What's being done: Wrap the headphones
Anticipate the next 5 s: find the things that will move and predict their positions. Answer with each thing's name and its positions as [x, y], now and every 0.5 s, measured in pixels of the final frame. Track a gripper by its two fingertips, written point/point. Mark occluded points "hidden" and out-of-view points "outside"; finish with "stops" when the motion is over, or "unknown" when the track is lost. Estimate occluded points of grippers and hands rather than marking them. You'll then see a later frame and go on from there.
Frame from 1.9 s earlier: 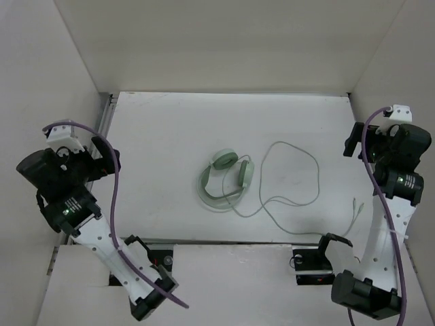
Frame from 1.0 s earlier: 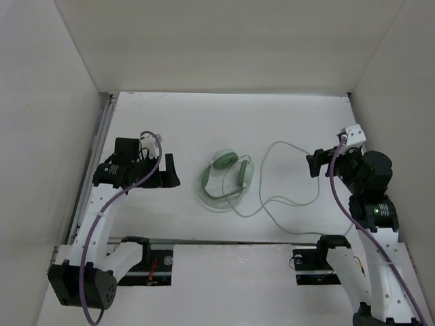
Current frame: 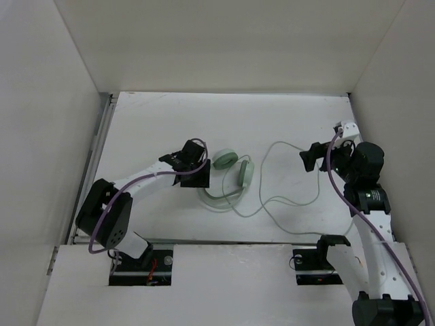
mint green headphones with cable: [228, 179] [229, 175] [232, 163] [234, 163] [239, 158] [239, 127] [216, 106] [207, 137] [204, 160] [211, 175] [216, 174]
robot's left gripper: [195, 185]/[207, 186] [199, 178]/[202, 178] [195, 154]/[212, 156] [199, 168]/[209, 169] [209, 163]/[212, 163] [205, 117]/[208, 118] [176, 89]/[178, 90] [167, 116]/[170, 116] [169, 163]/[171, 163] [179, 178]/[182, 178] [186, 174]/[188, 174]
robot's right gripper: [300, 152]/[324, 145] [306, 148]/[329, 143] [310, 147]/[334, 143] [315, 145]/[340, 142] [316, 147]/[341, 143] [298, 153]/[321, 141] [283, 141]/[304, 122] [275, 133]/[296, 112] [280, 141]/[301, 122] [292, 136]/[315, 121] [302, 135]/[327, 122]

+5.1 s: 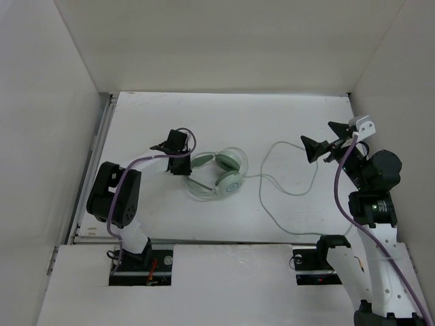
mint green headphones with cable: [216, 174] [215, 175] [218, 176] [220, 177] [219, 179] [208, 167] [206, 176] [205, 178] [205, 178] [213, 178] [215, 177]
robot's left gripper: [186, 173]/[189, 173] [184, 171]/[195, 172] [187, 169]/[196, 172] [194, 168]/[196, 169] [188, 170]/[190, 171] [175, 168]/[177, 168] [173, 179]/[176, 179] [174, 178]/[183, 178] [174, 174]/[187, 177] [183, 174]/[186, 175] [183, 172]/[186, 173]

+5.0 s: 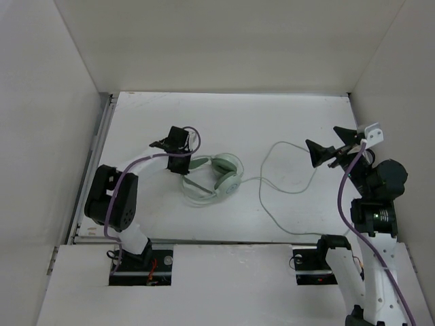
mint green headphones with cable: [215, 177] [213, 121] [196, 115] [191, 106] [176, 80] [162, 62] [163, 67] [190, 104] [212, 121] [226, 132] [234, 137]
robot's left gripper: [183, 172]/[186, 173] [179, 115]/[182, 116] [157, 112]/[160, 112] [155, 104]/[158, 104] [143, 81]/[145, 81] [127, 69]/[129, 68] [131, 76]/[134, 75] [153, 105]/[156, 105] [179, 113]/[181, 113] [192, 124]/[195, 125] [204, 129]/[206, 130]
robot's right gripper: [307, 138]/[333, 126] [279, 151]/[299, 130] [232, 158]/[247, 134] [208, 121]/[226, 101] [199, 121]/[217, 105] [199, 143]/[207, 132] [210, 146]/[210, 146] [236, 111]/[236, 111] [231, 82]/[231, 82] [244, 71]/[244, 71] [238, 86]/[238, 86]

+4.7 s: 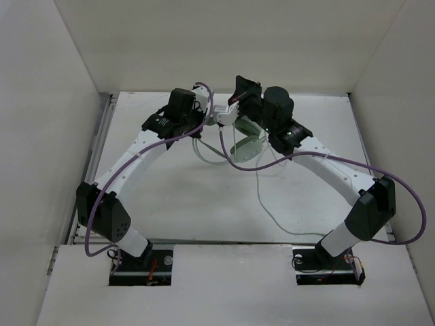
mint green headphones with cable: [230, 136] [238, 138] [242, 140] [233, 117] [211, 82] [185, 63] [194, 88] [218, 118] [239, 128] [244, 128] [237, 107]
robot's left gripper: [200, 128]/[202, 129] [205, 126]/[207, 127] [212, 126]/[214, 127] [203, 102]/[206, 103] [171, 73]/[174, 73] [144, 70]/[146, 69] [146, 81]/[149, 81] [187, 110]/[190, 111] [208, 117]/[211, 118] [217, 118]/[219, 119] [206, 89]/[208, 90]
robot's right gripper: [237, 77]/[237, 77] [244, 92]/[244, 92] [237, 108]/[238, 106] [233, 134]/[234, 133] [226, 162]/[226, 161] [221, 167]/[221, 167] [222, 135]/[222, 135] [245, 83]/[245, 83] [257, 78]/[257, 77] [249, 89]/[249, 88] [238, 123]/[239, 121]

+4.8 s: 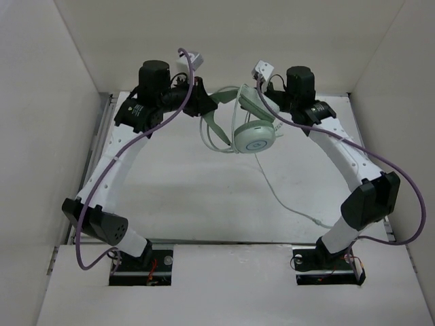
mint green headphones with cable: [243, 120] [227, 86] [211, 53] [179, 34] [175, 46] [200, 91] [226, 123] [246, 137] [246, 113] [243, 73] [209, 43]
robot's left gripper: [215, 104]/[217, 105] [197, 69]/[199, 69] [179, 52]/[182, 51] [135, 40]/[139, 39] [128, 45]/[132, 45] [164, 82]/[167, 83] [197, 118]/[200, 119] [218, 117]/[220, 119] [212, 94]/[214, 95] [203, 52]/[206, 53] [164, 37]/[167, 36]
robot's right gripper: [241, 106]/[242, 104] [230, 144]/[231, 143] [215, 156]/[215, 154] [216, 171]/[216, 170] [231, 161]/[231, 161] [245, 125]/[245, 125] [262, 90]/[262, 90] [266, 90]/[267, 90] [242, 104]/[243, 104] [223, 137]/[224, 137] [212, 152]/[212, 152]

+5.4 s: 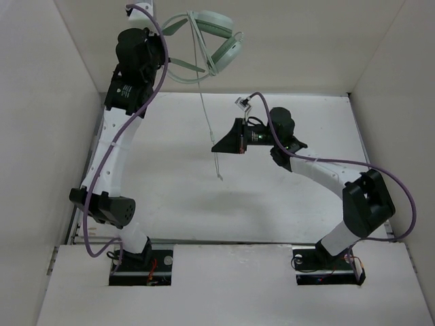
mint green headphones with cable: [203, 45] [194, 70] [219, 106] [232, 134] [234, 157] [231, 163] [234, 156] [234, 147] stops
robot's left gripper: [157, 39]/[161, 39] [150, 60]/[153, 60] [195, 97]/[197, 99] [203, 115]/[205, 116] [212, 134]/[214, 136] [208, 142]/[210, 143] [209, 146]/[211, 146] [208, 140]/[211, 140] [202, 137]/[214, 140] [196, 97]/[214, 104] [107, 134]/[132, 128]
robot's right gripper: [211, 149]/[211, 149] [227, 118]/[227, 118] [237, 98]/[237, 98] [250, 101]/[250, 99] [249, 123]/[249, 119] [263, 110]/[265, 108] [261, 107]/[263, 104] [263, 106]/[266, 103] [284, 99]/[288, 96] [317, 100]/[340, 92] [365, 137]/[393, 144]

